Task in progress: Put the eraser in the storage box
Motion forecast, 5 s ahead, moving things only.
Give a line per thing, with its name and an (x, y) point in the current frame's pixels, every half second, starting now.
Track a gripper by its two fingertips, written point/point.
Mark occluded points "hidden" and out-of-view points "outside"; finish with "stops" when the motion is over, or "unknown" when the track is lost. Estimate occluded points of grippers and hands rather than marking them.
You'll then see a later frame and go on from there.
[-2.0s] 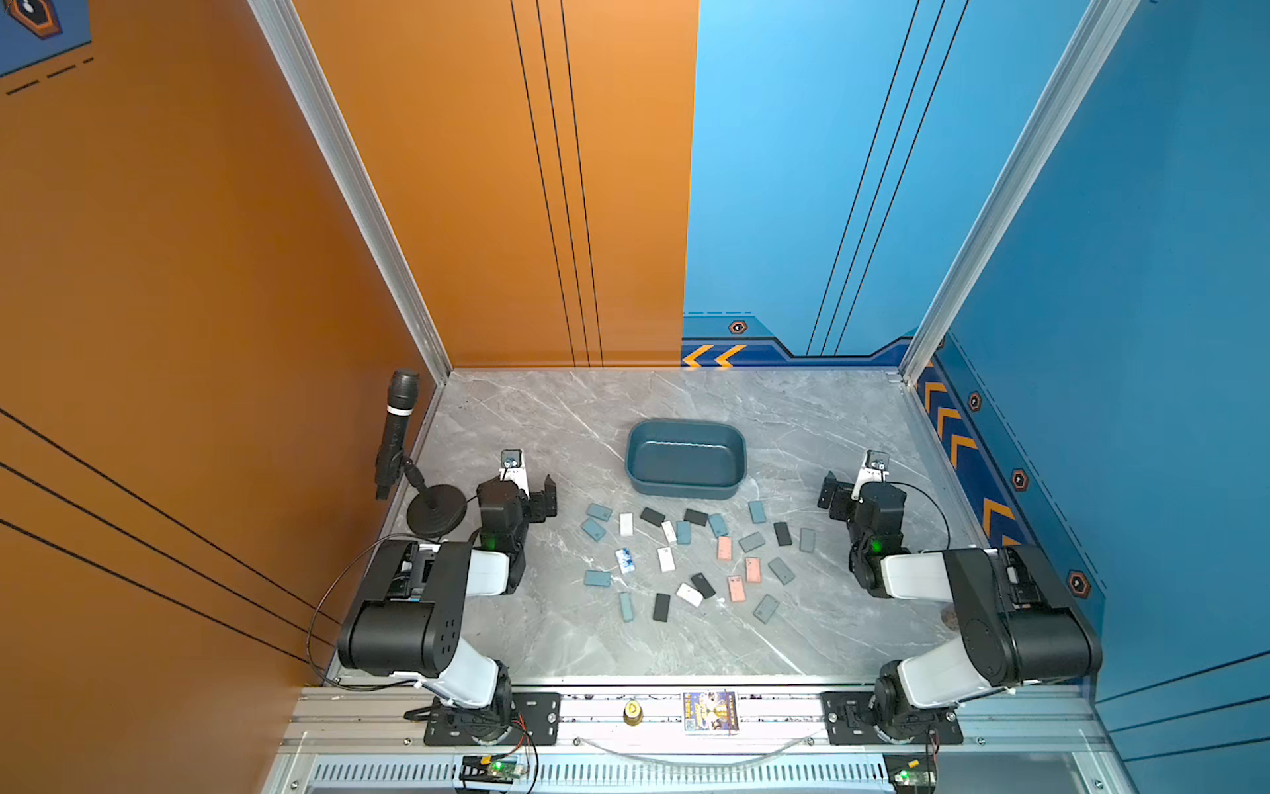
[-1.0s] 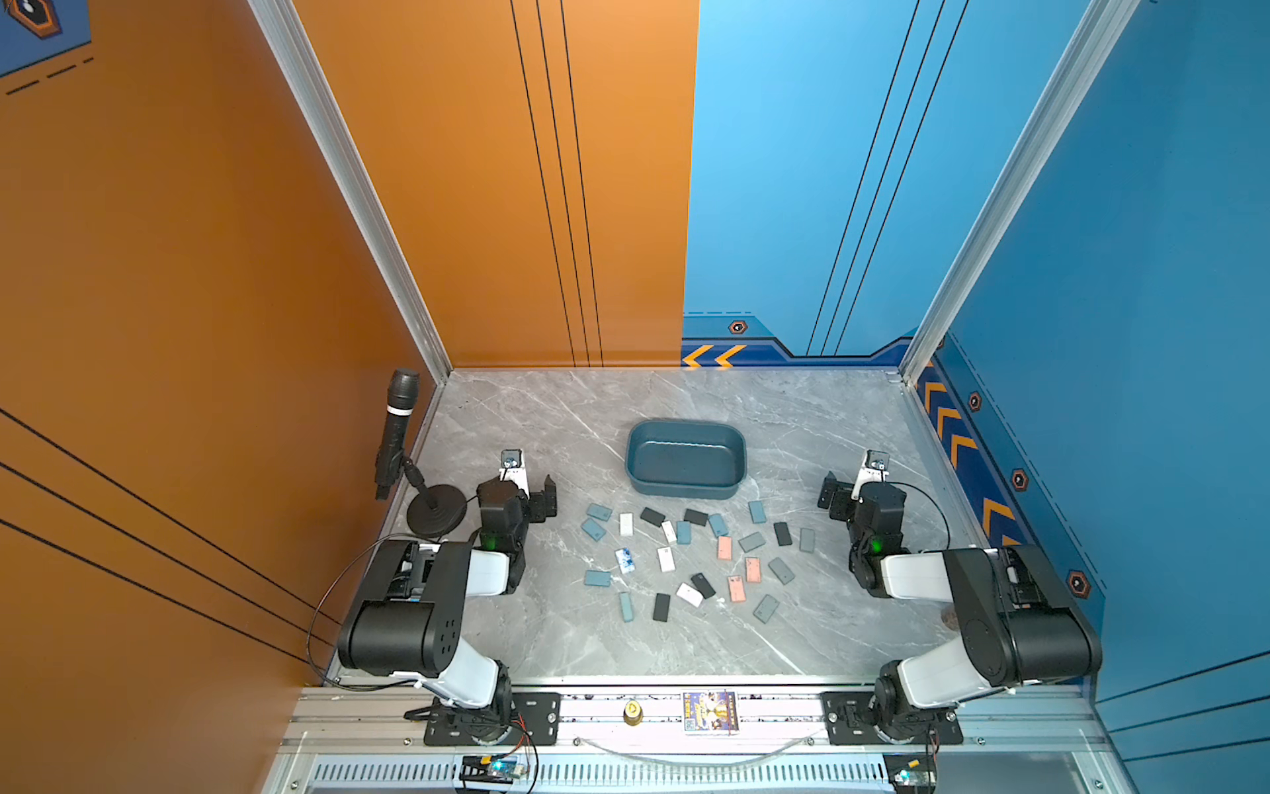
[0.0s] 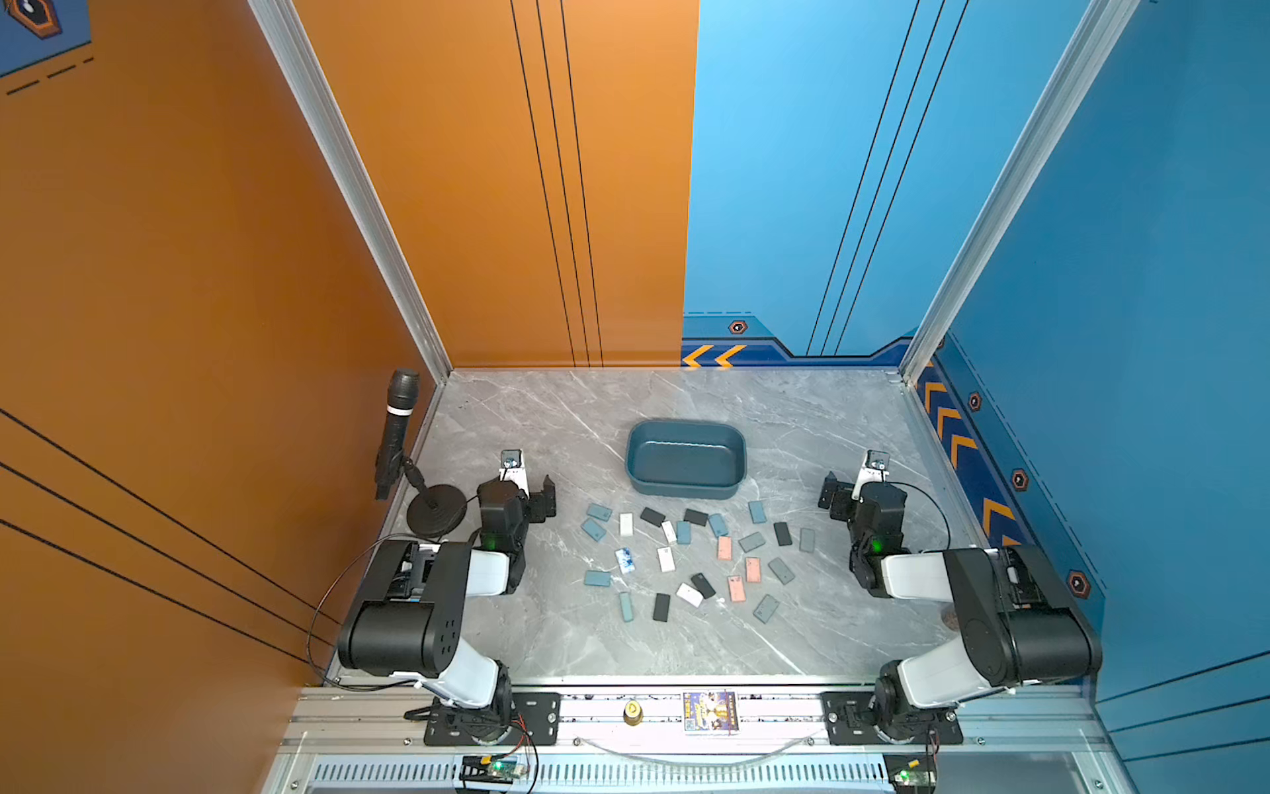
robot's left gripper: (503, 479)/(547, 479) (491, 428)/(541, 427) (516, 445)/(556, 445) (532, 472)/(569, 470) stops
robot's right gripper: (832, 475)/(881, 484) (847, 432)/(902, 443) (822, 476)/(871, 485) (808, 531)/(849, 539) (798, 539)/(834, 549) (798, 541)/(828, 551) (803, 543)/(822, 549) (806, 537)/(818, 541) (780, 473)/(792, 475) (714, 449)/(724, 450) (708, 454)/(718, 454)

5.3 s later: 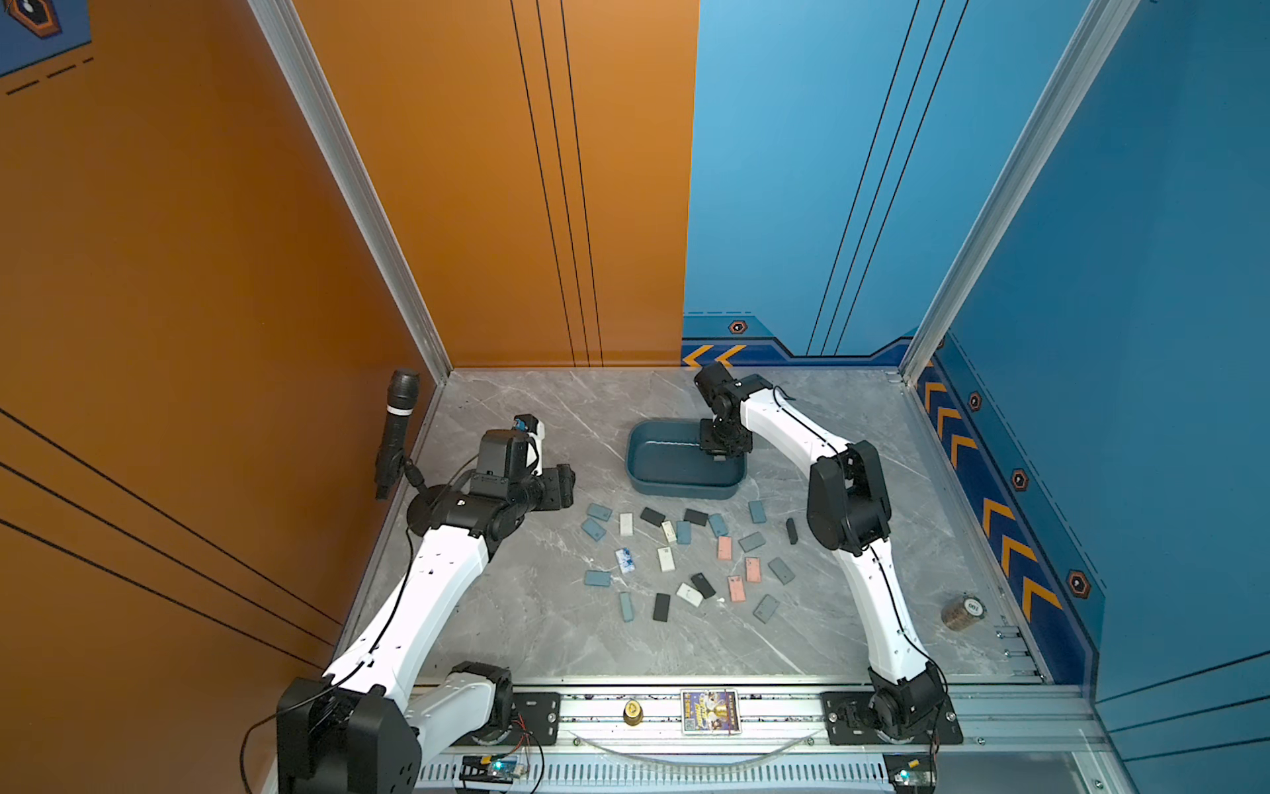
robot's left gripper: (538, 480)/(575, 478) (539, 480)/(575, 478) (544, 481)/(579, 479) (571, 500)/(607, 506) (580, 510)/(616, 519) (583, 506)/(617, 515) (582, 512)/(613, 521) stops
robot's right gripper: (714, 452)/(725, 453) (710, 450)/(728, 452) (722, 422)/(742, 424) (768, 479)/(790, 480) (804, 499)/(826, 504) (813, 507)/(835, 514) stops

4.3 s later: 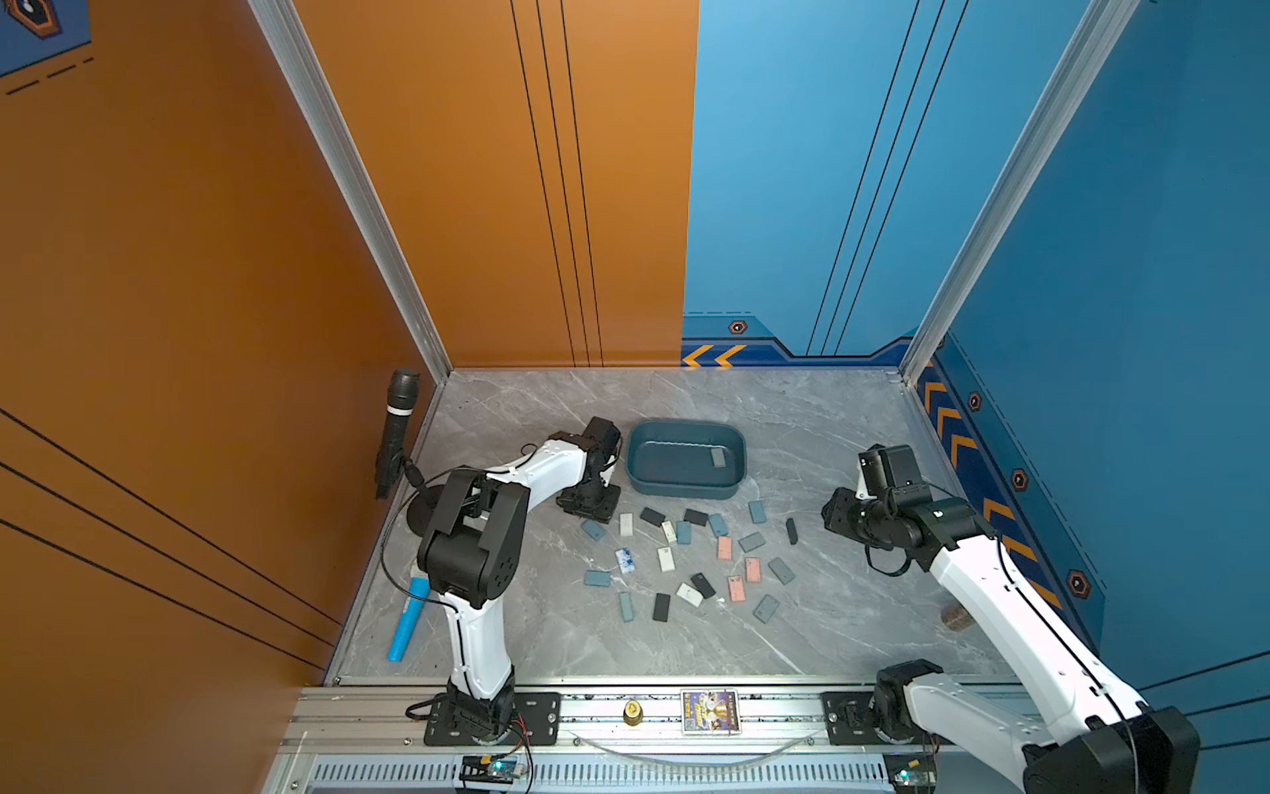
robot's left gripper: (588, 514)/(607, 519) (589, 514)/(607, 519) (590, 508)/(607, 512) (591, 489)/(609, 493) (634, 441)/(653, 444) (660, 449)/(678, 451) (657, 441)/(675, 441) (654, 445)/(672, 445) (650, 450)/(669, 450) (646, 451)/(671, 452) (652, 416)/(678, 417)

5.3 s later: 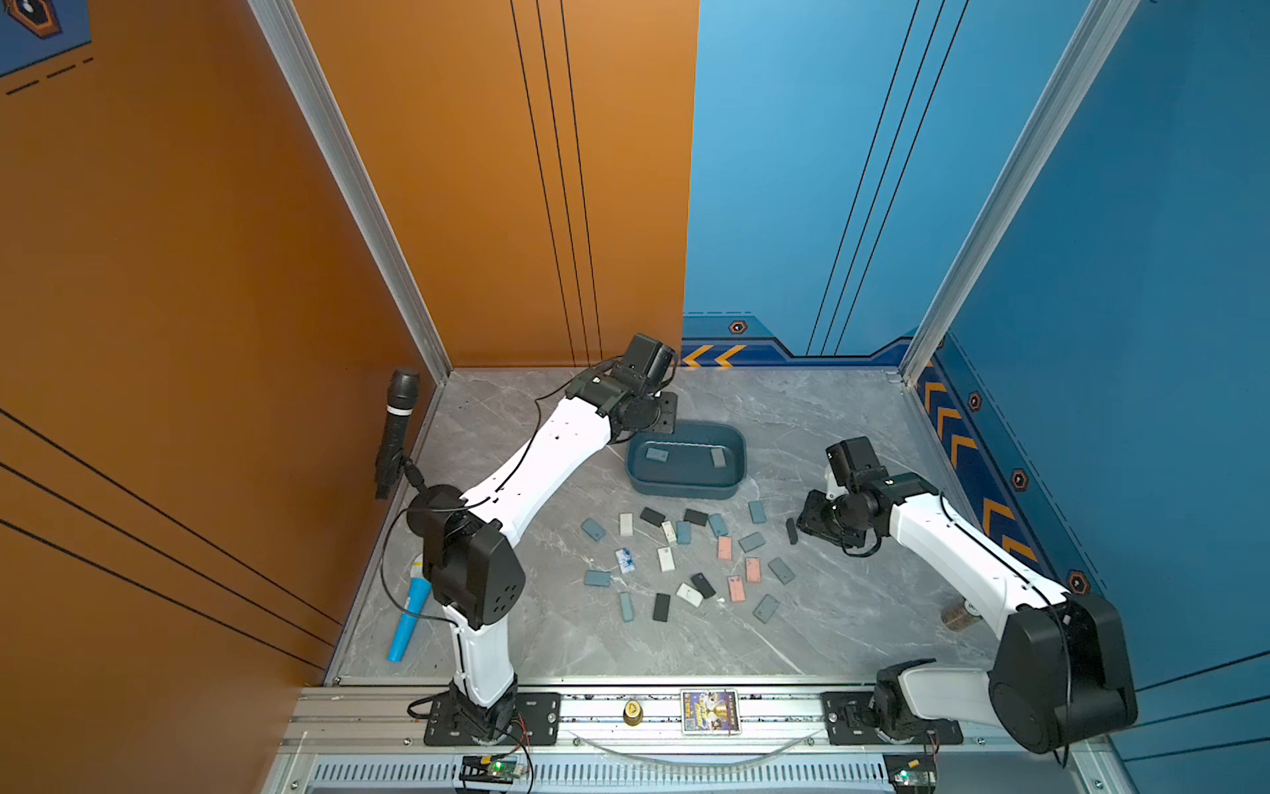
black eraser: (792, 530) (792, 530) hidden (790, 530) hidden hidden hidden hidden hidden (681, 458) (681, 459)
robot's left gripper: (645, 415)/(672, 417) (585, 459)/(608, 460) (569, 470)/(590, 469) stops
robot's right gripper: (798, 524)/(818, 532) (787, 541)/(808, 547) (790, 544)/(811, 549) (787, 531)/(799, 534) (789, 523)/(792, 524) (717, 440)/(719, 440) (678, 452)/(680, 452) (676, 456)/(678, 456) (676, 455)/(681, 456) (683, 456)/(692, 458) (689, 442)/(702, 443)

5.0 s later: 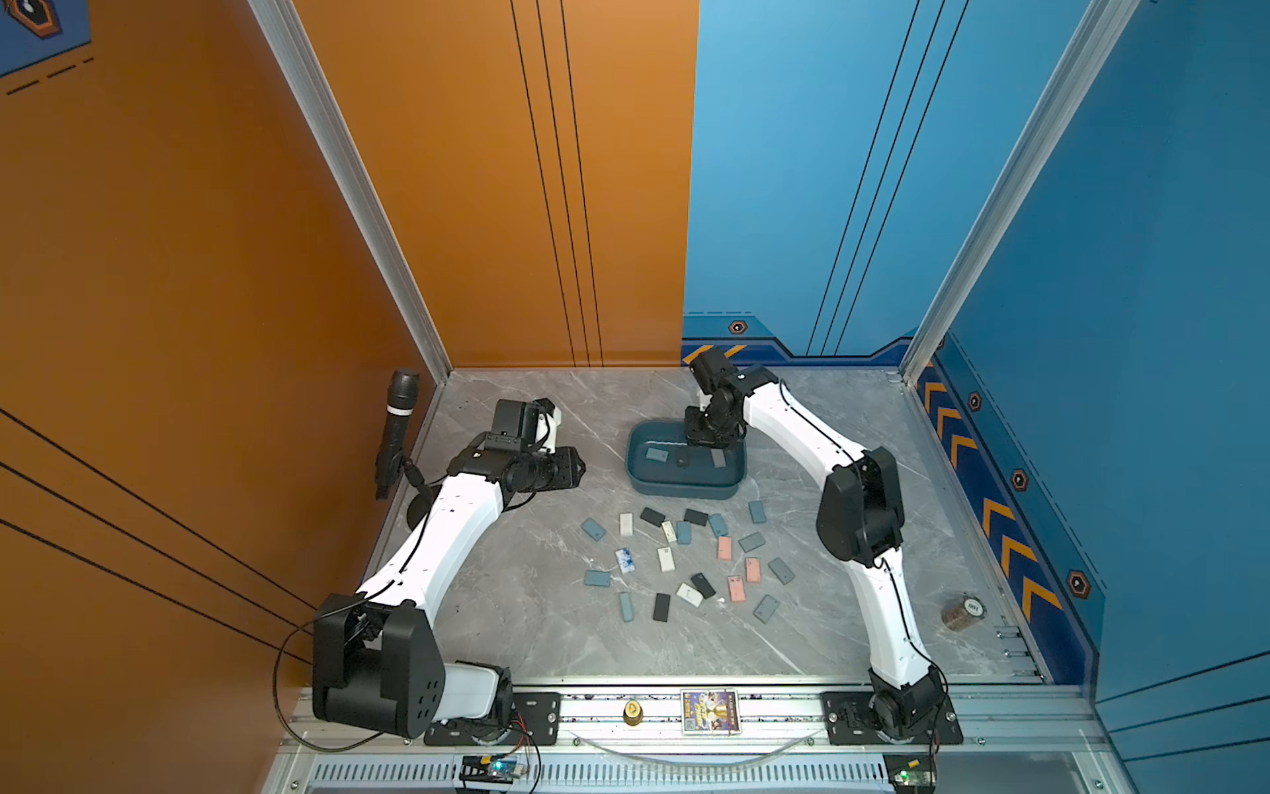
robot's left gripper: (564, 471)/(584, 468) (571, 501)/(601, 499) (574, 524)/(604, 516) (578, 531)/(607, 518) (578, 533)/(606, 518) (578, 539)/(605, 525) (579, 544)/(601, 534) (582, 542)/(596, 537) (584, 541)/(593, 538) (587, 534)/(596, 532) (609, 482)/(619, 478)
robot's right gripper: (689, 442)/(702, 444) (720, 442)/(736, 442) (759, 470)/(776, 470) (799, 476)/(818, 479) (808, 481)/(827, 485) (811, 485)/(830, 488) (807, 481)/(825, 485) stops

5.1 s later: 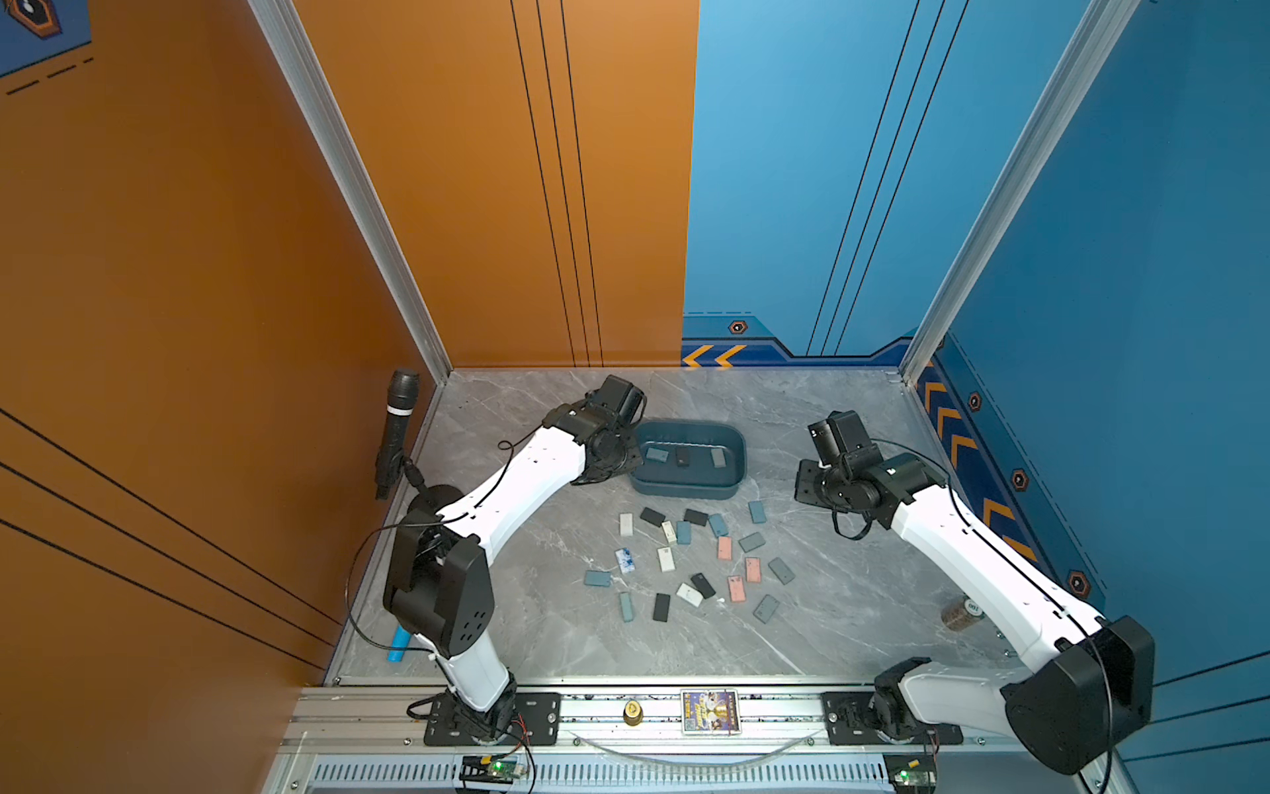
robot's left gripper: (617, 465)/(627, 462) (674, 453)/(684, 452) (692, 465)/(702, 464) (695, 460)/(708, 459) (693, 460)/(710, 457) (682, 427)/(699, 424) (647, 460)/(665, 459) (612, 485)/(630, 484) (591, 501)/(610, 499) stops
robot's right gripper: (801, 484)/(819, 488) (801, 482)/(819, 486) (810, 484)/(828, 488) (821, 484)/(839, 489) (825, 492)/(843, 498) (807, 516)/(827, 520) (779, 538)/(806, 542) (774, 555)/(804, 559) (766, 567)/(799, 569) stops

